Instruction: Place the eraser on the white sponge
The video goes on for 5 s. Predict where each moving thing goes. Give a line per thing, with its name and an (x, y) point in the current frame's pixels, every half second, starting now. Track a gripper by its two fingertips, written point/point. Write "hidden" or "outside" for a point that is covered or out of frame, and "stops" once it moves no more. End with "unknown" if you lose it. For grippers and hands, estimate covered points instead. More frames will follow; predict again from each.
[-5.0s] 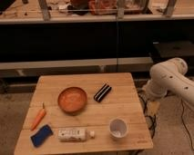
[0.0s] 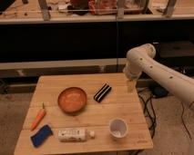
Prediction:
robot's right gripper: (127, 90)/(122, 72) (124, 89)/(119, 72) (121, 89)/(116, 72) (119, 89)/(114, 72) (117, 90)/(112, 74) (116, 90)/(111, 75) (115, 91)/(109, 76) (114, 93)/(108, 78) (113, 94)/(106, 79) (112, 94)/(104, 80) (112, 95)/(103, 81)

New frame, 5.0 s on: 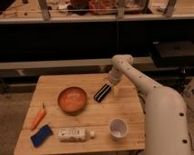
robot's right gripper: (112, 95)/(103, 81) (112, 95)/(102, 82) (111, 95)/(100, 83) (110, 96)/(99, 84) (109, 96)/(98, 84) (109, 96)/(98, 84) (108, 96)/(97, 84) (107, 96)/(97, 84) (107, 95)/(96, 84) (105, 94)/(97, 86) (102, 90)/(99, 87)

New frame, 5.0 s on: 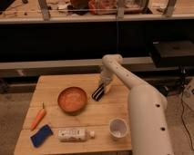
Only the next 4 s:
black and white striped eraser: (99, 92) (98, 92) (98, 92) (97, 92) (96, 92) (95, 91) (95, 91) stops
robot's right gripper: (102, 90)/(99, 87) (102, 89)/(99, 86) (100, 88)/(98, 85) (100, 88)/(97, 85) (99, 88)/(96, 85) (98, 88)/(95, 85) (97, 88)/(94, 85) (96, 88)/(94, 85) (95, 88)/(92, 85)

